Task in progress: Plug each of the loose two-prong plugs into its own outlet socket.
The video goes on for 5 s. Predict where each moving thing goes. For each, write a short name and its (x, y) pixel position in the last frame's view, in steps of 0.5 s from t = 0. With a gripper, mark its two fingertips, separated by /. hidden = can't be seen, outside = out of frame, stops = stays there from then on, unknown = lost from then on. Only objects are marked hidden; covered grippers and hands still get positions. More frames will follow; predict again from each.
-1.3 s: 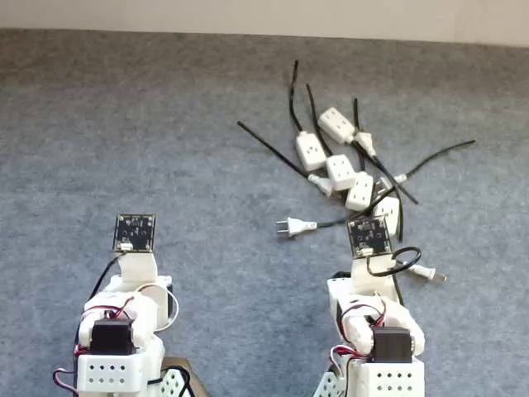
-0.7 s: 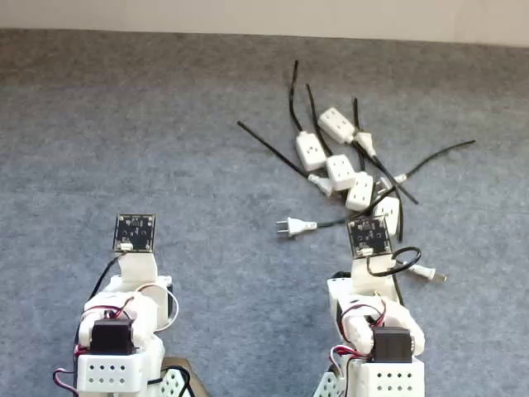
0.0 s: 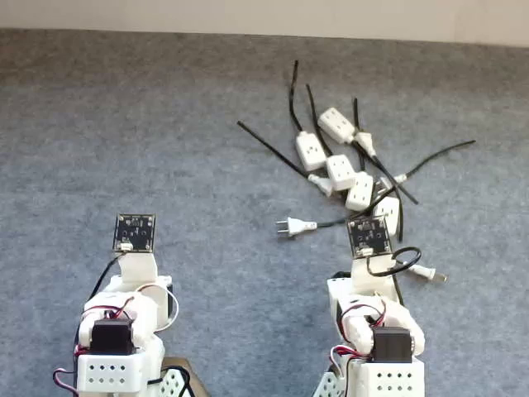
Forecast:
white outlet socket with black cord: (341, 171) (341, 171) (341, 171) (341, 171) (341, 171) hidden hidden (342, 152) (343, 147) (343, 151) (344, 152)
white outlet socket with black cord: (336, 125) (336, 125) (336, 125) (336, 125) (336, 125) (336, 125) (333, 123) (329, 122) stops
white outlet socket with black cord: (360, 191) (360, 191) (360, 191) (360, 191) (360, 191) hidden hidden (351, 192) (345, 192) stops
left gripper: (139, 298)/(145, 298) (143, 298)/(150, 298) (147, 298)/(154, 299) (151, 298)/(158, 299) (161, 300)/(167, 302) stops
right gripper: (345, 276)/(351, 275) (338, 269)/(345, 268) (331, 261)/(338, 261) (325, 254)/(331, 253) (342, 189)/(347, 189) (333, 171)/(358, 165) (336, 168)/(366, 163) (340, 162)/(369, 159) (338, 156)/(365, 152) (336, 158)/(363, 151) (335, 157)/(360, 149)

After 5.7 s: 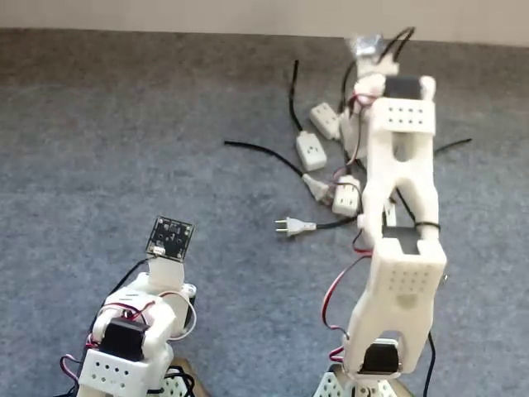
white outlet socket with black cord: (354, 135) (336, 157) (325, 244) (322, 255) (320, 265) (315, 271) (309, 276) stops
left gripper: (161, 300)/(168, 302) (161, 300)/(168, 302) (161, 300)/(168, 302) (161, 300)/(168, 302) (161, 300)/(168, 302) (161, 300)/(168, 302) (161, 300)/(168, 302) (163, 273)/(178, 276) (166, 227)/(195, 234) (178, 188)/(215, 198) (226, 174)/(250, 192)
right gripper: (342, 139)/(366, 133) (324, 160)/(350, 156) (312, 248)/(338, 241) (311, 259)/(337, 250) (310, 271)/(337, 259) (328, 259)/(357, 250) (351, 243)/(382, 236) (372, 248)/(402, 246) (392, 267)/(419, 274) (407, 284)/(431, 297) (403, 291)/(426, 304)

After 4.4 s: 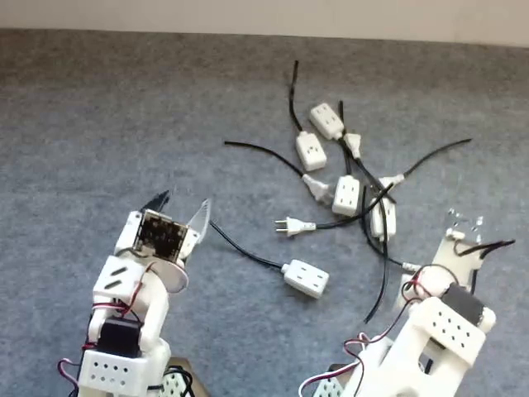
white two-prong plug with black cord: (317, 188) (319, 187) (322, 187) (324, 186) hidden hidden hidden (329, 189) (329, 189) hidden hidden
left gripper: (169, 191)/(208, 199) (216, 177)/(243, 193) (264, 163)/(278, 187) (303, 154)/(306, 184) (307, 164)/(307, 194) (310, 173)/(309, 205) (304, 161)/(305, 191) (295, 144)/(300, 170) (308, 152)/(311, 181) (318, 167)/(320, 195) (323, 179)/(324, 202)
right gripper: (408, 283)/(432, 295) (404, 290)/(427, 303) (399, 297)/(422, 310) (395, 303)/(417, 316) stops

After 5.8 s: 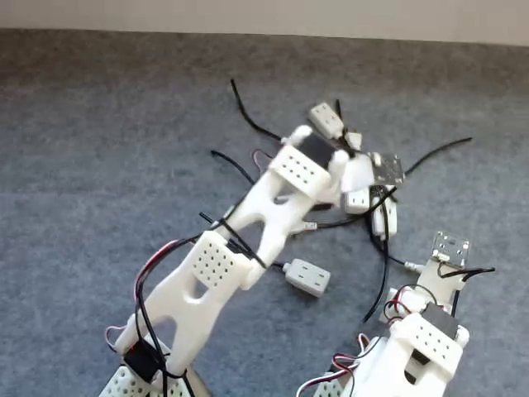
left gripper: (308, 192)/(306, 206) (287, 162)/(288, 176) (219, 184)/(225, 195) (136, 217)/(148, 224) (112, 230)/(125, 237) (112, 245)/(123, 253) (120, 250)/(126, 262) (120, 247)/(126, 259) (112, 246)/(119, 259) (105, 249)/(111, 261) (100, 250)/(107, 262)

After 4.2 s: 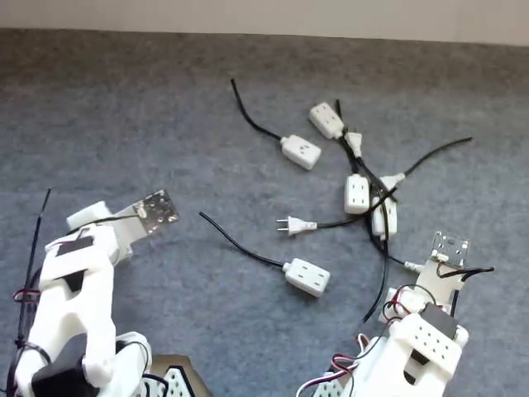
white two-prong plug with black cord: hidden hidden hidden hidden hidden hidden hidden (126, 246) hidden (136, 196) (148, 170)
left gripper: (107, 248)/(114, 261) (103, 249)/(110, 261) (98, 250)/(105, 262) (93, 251)/(101, 263) (103, 245)/(110, 257) (112, 241)/(118, 253) (117, 240)/(123, 253) (121, 239)/(127, 252) (105, 215)/(113, 227) (124, 195)/(136, 205) (140, 167)/(158, 166)

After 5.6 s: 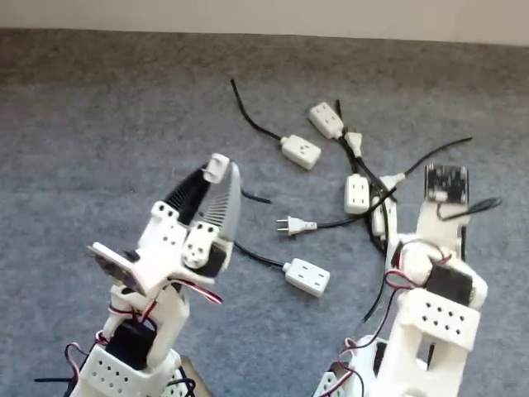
white two-prong plug with black cord: (217, 169) (240, 182) (253, 190) (258, 190) (262, 189) (250, 178) (185, 174) (174, 179) (174, 178) (171, 176) (169, 175)
left gripper: (206, 166)/(232, 162) (232, 175)/(256, 176) (245, 183)/(269, 185) (251, 184)/(272, 188) (255, 183)/(272, 190) (243, 175)/(260, 179) (178, 172)/(190, 173) (167, 179)/(180, 177) (168, 174)/(179, 170) (164, 173)/(176, 169) (161, 172)/(174, 168)
right gripper: (397, 244)/(425, 248) (345, 181)/(370, 175) (246, 216)/(257, 210) (256, 215)/(266, 208) (293, 205)/(305, 197) (315, 197)/(329, 189) (347, 190)/(369, 187) (337, 265)/(364, 255) (307, 289)/(324, 268) (305, 291)/(322, 268) (304, 293)/(320, 269)

